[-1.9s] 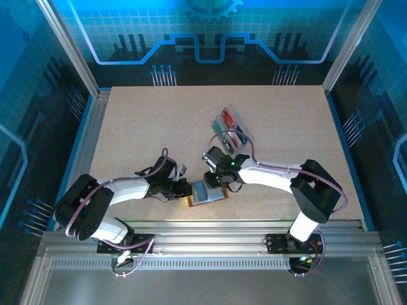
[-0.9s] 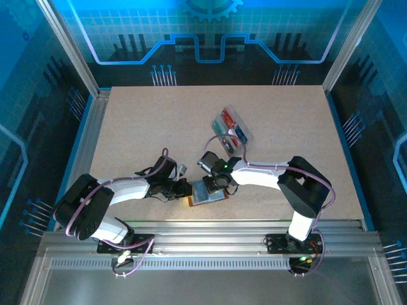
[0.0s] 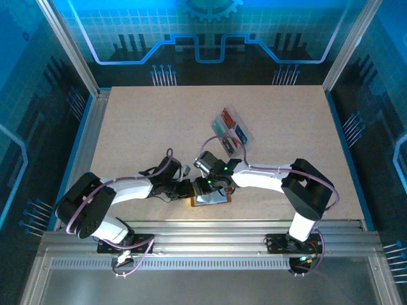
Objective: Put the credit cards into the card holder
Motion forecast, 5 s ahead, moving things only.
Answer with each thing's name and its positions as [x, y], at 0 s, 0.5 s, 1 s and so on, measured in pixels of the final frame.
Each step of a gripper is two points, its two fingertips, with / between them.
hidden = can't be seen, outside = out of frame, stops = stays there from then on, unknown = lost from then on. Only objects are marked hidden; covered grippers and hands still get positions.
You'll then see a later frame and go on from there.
robot's right gripper: [198, 189]/[204, 187] [203, 199]/[213, 196] [204, 191]/[213, 190] [194, 197]/[203, 195] [189, 196]/[199, 194] [189, 197]/[200, 195] [214, 149]/[233, 145] [242, 139]/[258, 135] [243, 136]/[256, 131] [246, 133]/[254, 130] [249, 132]/[252, 130]

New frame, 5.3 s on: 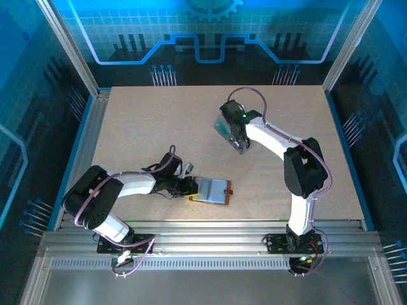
bright blue credit card: hidden hidden [232, 144] [218, 174] [215, 182] [214, 183] [213, 186] [212, 190] stops
robot's right gripper: [249, 130]/[251, 129] [247, 128]/[248, 128] [236, 145]/[236, 145] [221, 184]/[221, 184] [218, 185]/[218, 185] [218, 186]/[218, 186] [216, 186]/[216, 186] [214, 193]/[215, 193] [216, 194]/[216, 194] [217, 199]/[217, 199] [216, 198]/[216, 198]

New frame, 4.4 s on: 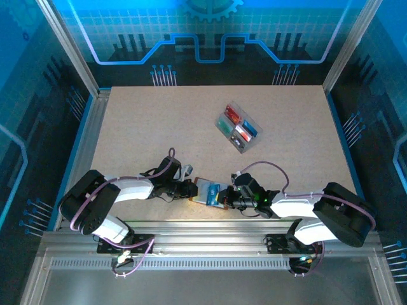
bright blue credit card: [213, 194] [213, 193] [212, 192] [211, 191] [207, 191] [202, 192] [201, 193] [204, 194] stops
robot's left gripper: [196, 194]/[198, 194] [196, 194]/[198, 194] [196, 195]/[198, 194] [196, 195]/[198, 194] [196, 195]/[198, 194] [193, 195]/[195, 194] [189, 197]/[192, 196] stops
robot's right gripper: [217, 198]/[217, 198] [216, 199]/[216, 199] [216, 194]/[216, 194] [216, 193]/[217, 193] [211, 193]/[211, 193] [204, 193]/[204, 193] [203, 195]/[211, 196] [208, 197]/[210, 196] [204, 196]/[209, 195] [218, 183]/[224, 182] [217, 187]/[224, 184]

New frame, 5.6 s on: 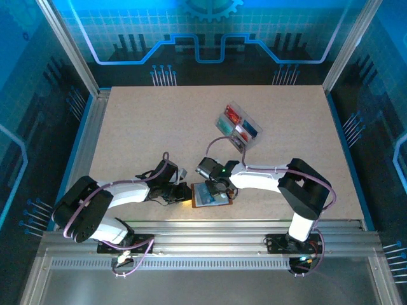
robot's left gripper: [191, 198]/[192, 198] [191, 198]/[193, 198] [192, 198]/[193, 198] [192, 198]/[193, 198] [192, 198]/[194, 198] [190, 198]/[192, 198] [184, 192]/[187, 191] [191, 182]/[193, 181] [191, 187]/[193, 186] stops
robot's right gripper: [218, 186]/[219, 186] [217, 185]/[217, 185] [203, 185]/[204, 185] [194, 187]/[200, 186] [198, 189]/[210, 186] [201, 190]/[209, 188] [193, 196]/[202, 194] [190, 197]/[199, 195] [191, 195]/[202, 192] [217, 157]/[233, 154] [251, 130]/[267, 127]

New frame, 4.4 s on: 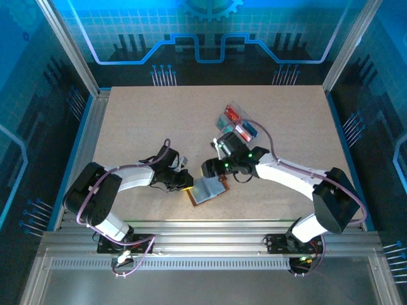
dark blue credit card: [250, 128] hidden hidden hidden hidden hidden hidden [253, 126] [252, 125] hidden [217, 179]
robot's right gripper: [205, 170]/[220, 166] [248, 132]/[266, 130] [251, 126]/[266, 122] [249, 128]/[264, 124] [255, 126]/[264, 123] [257, 124]/[262, 122] [258, 123]/[259, 123] [256, 122]/[256, 122] [256, 118]/[256, 118] [236, 143]/[236, 143] [220, 175]/[220, 175]

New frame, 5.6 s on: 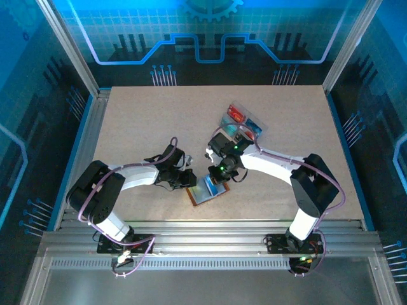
brown card holder with clear sleeves: [207, 188] [207, 188] [208, 191] [210, 193] [213, 193] [218, 191] stops
dark blue credit card: [211, 185] [209, 186] [212, 189] [214, 193] [219, 190] [224, 181] [226, 180] [222, 181] [218, 183] [217, 185] [216, 188]
robot's left gripper: [194, 185]/[196, 185] [194, 185]/[196, 185] [194, 185]/[196, 185] [198, 189]/[201, 188] [198, 185]/[202, 185] [206, 193]/[210, 193] [209, 192]/[213, 193] [205, 195]/[208, 195] stops
robot's right gripper: [214, 182]/[214, 182] [208, 183]/[211, 182] [210, 184]/[210, 184] [217, 190]/[218, 190] [221, 190]/[221, 190] [227, 178]/[227, 178] [227, 178]/[227, 178] [222, 181]/[222, 181] [219, 181]/[219, 181] [219, 183]/[219, 183] [218, 187]/[218, 187]

